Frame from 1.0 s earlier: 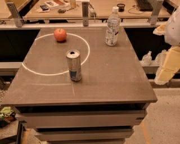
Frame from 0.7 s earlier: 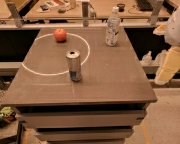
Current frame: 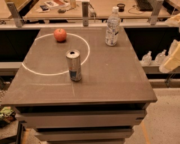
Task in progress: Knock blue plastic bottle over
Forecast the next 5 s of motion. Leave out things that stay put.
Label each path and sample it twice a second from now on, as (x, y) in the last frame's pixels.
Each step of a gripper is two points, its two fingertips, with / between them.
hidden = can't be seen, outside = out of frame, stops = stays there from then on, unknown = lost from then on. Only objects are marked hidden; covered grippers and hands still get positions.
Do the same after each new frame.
robot gripper: (161, 70)/(166, 22) (156, 61)/(166, 21) (150, 60)/(164, 28) (146, 60)/(162, 33) (140, 57)/(157, 34) (132, 49)/(151, 32) (124, 43)/(144, 27) (119, 41)/(138, 25) (113, 37)/(132, 22) (108, 34)/(126, 20) (102, 33)/(119, 18)

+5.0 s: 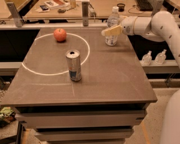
clear plastic water bottle: (113, 28) (113, 28) (113, 28) (113, 26) (115, 20) (114, 14) (111, 10) (110, 21) (109, 32) (112, 38) (115, 46)
robot gripper: (102, 33)/(119, 18) (101, 35)/(117, 21) (103, 34)/(114, 24) (105, 31)/(112, 24) (108, 26)/(113, 19) (109, 22)/(113, 15) (108, 20)/(111, 13) (110, 30)/(111, 22) (111, 39)/(111, 30) (114, 45)/(114, 36) (117, 53)/(116, 44)

